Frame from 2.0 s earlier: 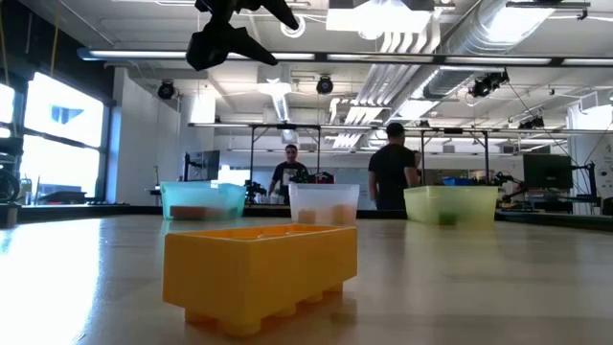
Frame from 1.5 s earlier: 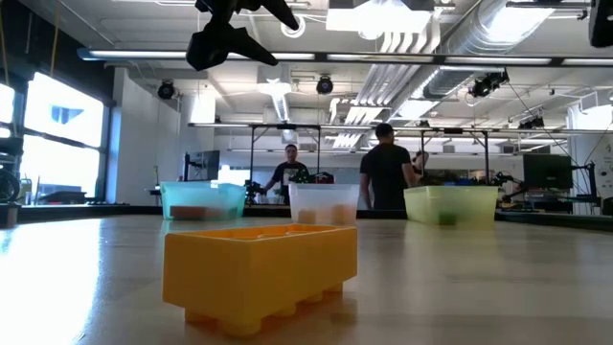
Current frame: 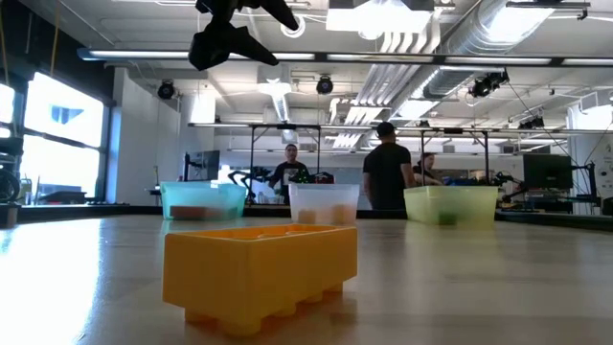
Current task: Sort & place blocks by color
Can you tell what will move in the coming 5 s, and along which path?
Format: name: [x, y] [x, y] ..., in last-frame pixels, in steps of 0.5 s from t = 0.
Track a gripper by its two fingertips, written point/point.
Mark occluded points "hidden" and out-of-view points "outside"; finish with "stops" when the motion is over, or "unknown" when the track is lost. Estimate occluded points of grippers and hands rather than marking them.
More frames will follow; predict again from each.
red block: hidden hidden hidden [338, 103] [322, 95] [315, 86] [314, 81] [312, 79] [305, 75] [297, 79] [287, 95]
robot's left gripper: [279, 63]/[297, 31] [280, 57]/[292, 24] [282, 45]/[280, 11] [289, 58]/[288, 40] [289, 79]/[291, 67] [288, 83]/[291, 73] [289, 82]/[293, 70] [289, 82]/[294, 69] [288, 83]/[293, 74] [294, 76]/[296, 72] [275, 95]/[278, 93]
robot's right gripper: outside outside [466, 152]/[446, 161] [348, 112]/[345, 117] [334, 103]/[332, 105] [319, 88]/[318, 90] [327, 90]/[324, 92] [318, 83]/[315, 86] [309, 77]/[306, 80] [309, 78]/[306, 82] [308, 82]/[304, 84]

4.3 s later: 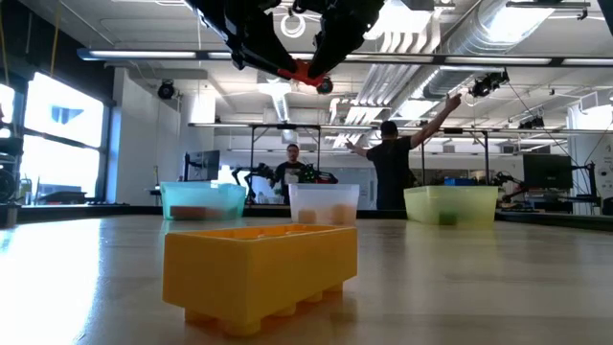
red block: [301, 73] [291, 89] [259, 116] [217, 143] [199, 160] [201, 183] [203, 205] stops
robot's left gripper: [294, 76]/[296, 72] [292, 78]/[294, 75] [246, 117]/[251, 118] [205, 142]/[209, 142] [187, 147]/[191, 148] [187, 147]/[192, 148] [200, 138]/[205, 137] [223, 117]/[227, 115] [230, 111]/[235, 106] [231, 106]/[239, 98] [232, 105]/[242, 96]
robot's right gripper: [309, 77]/[306, 80] [307, 79]/[304, 83] [300, 78]/[300, 80] [290, 70]/[302, 82] [279, 48]/[297, 72] [296, 39]/[318, 66] [373, 56]/[395, 78] [525, 114]/[516, 125] outside outside outside

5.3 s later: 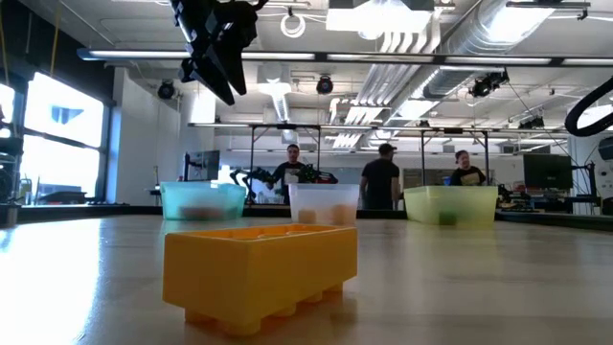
red block: hidden hidden hidden [579, 144] [437, 88] [375, 82] [336, 67] [334, 44] [332, 20] [330, 5] [327, 2]
robot's left gripper: [233, 105]/[243, 96] [244, 100]/[255, 90] [257, 93]/[266, 83] [264, 85]/[265, 74] [266, 85]/[263, 77] [284, 70]/[279, 60] [296, 54]/[292, 35] [306, 47]/[309, 26] [319, 23]/outside [324, 11]/outside outside
robot's right gripper: outside outside outside outside [445, 94]/[451, 107] [373, 91]/[379, 102] [332, 78]/[336, 87] [326, 40]/[329, 47] [334, 17]/[333, 25] [329, 7]/[328, 17] outside/[323, 11]

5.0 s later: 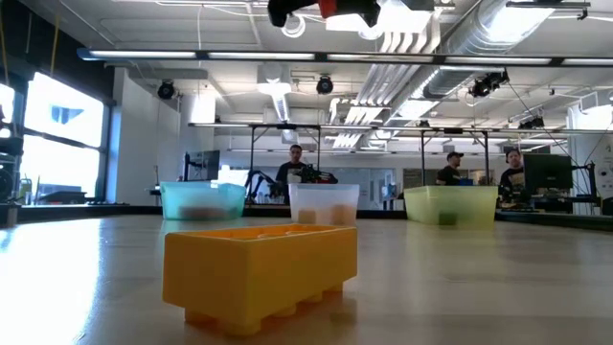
red block: [327, 2] [329, 2] [318, 25] [266, 85] [227, 133] [217, 170] [213, 210] stops
robot's left gripper: outside outside [332, 15]/[334, 6] [271, 95]/[276, 94] [228, 143]/[234, 143] [214, 158]/[222, 158] [214, 159]/[226, 158] [225, 136]/[240, 128] [234, 85]/[246, 67] [218, 33]/outside [212, 23]/outside
robot's right gripper: outside/[323, 11] outside/[325, 11] [329, 11]/[331, 31] [346, 39]/[347, 52] [346, 42]/[349, 55] [342, 39]/[346, 54] [341, 38]/[346, 53] [341, 20]/[342, 43] outside outside outside

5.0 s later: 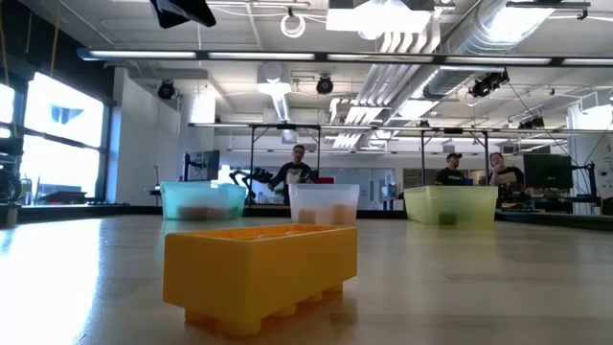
yellow block: [260, 275] [260, 275] [260, 275] [262, 268] [273, 234] [284, 199] [300, 160] [320, 151] [326, 180] [326, 209] [326, 209]
robot's left gripper: [212, 23]/outside [214, 26]/outside [215, 26]/outside [216, 28]/outside [216, 27]/outside [219, 27]/outside [220, 17]/outside [222, 29]/[226, 10] [221, 47]/[230, 34] [199, 68]/[209, 55] [168, 82]/[171, 66]
robot's right gripper: outside [332, 41]/[251, 73] [340, 210]/[239, 203] [325, 315]/[254, 290] [280, 282]/[269, 283] [288, 219]/[290, 220] [298, 162]/[301, 160] [325, 159]/[330, 159] [323, 165]/[330, 166] [314, 155]/[327, 158] [284, 100]/[300, 108]

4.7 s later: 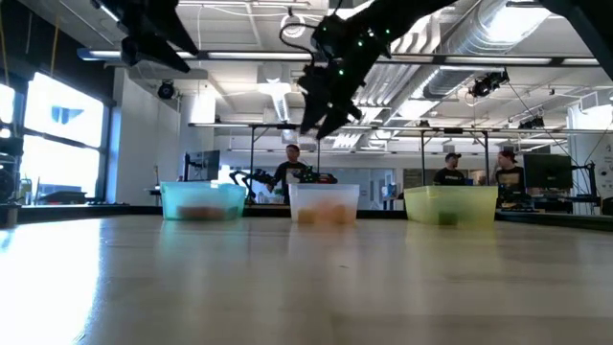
robot's left gripper: [192, 70]/[199, 55] [157, 88]/[158, 71] [153, 87]/[145, 63] [160, 92]/[144, 66] stops
robot's right gripper: [302, 135]/[317, 140] [275, 79]/[291, 91] [252, 51]/[269, 68] [245, 29]/[262, 51] [301, 18]/[314, 34] [374, 26]/[382, 36] [428, 29]/[428, 49] [460, 59]/[452, 82] [478, 78]/[466, 100] [481, 90]/[474, 111] [476, 104]/[472, 121]

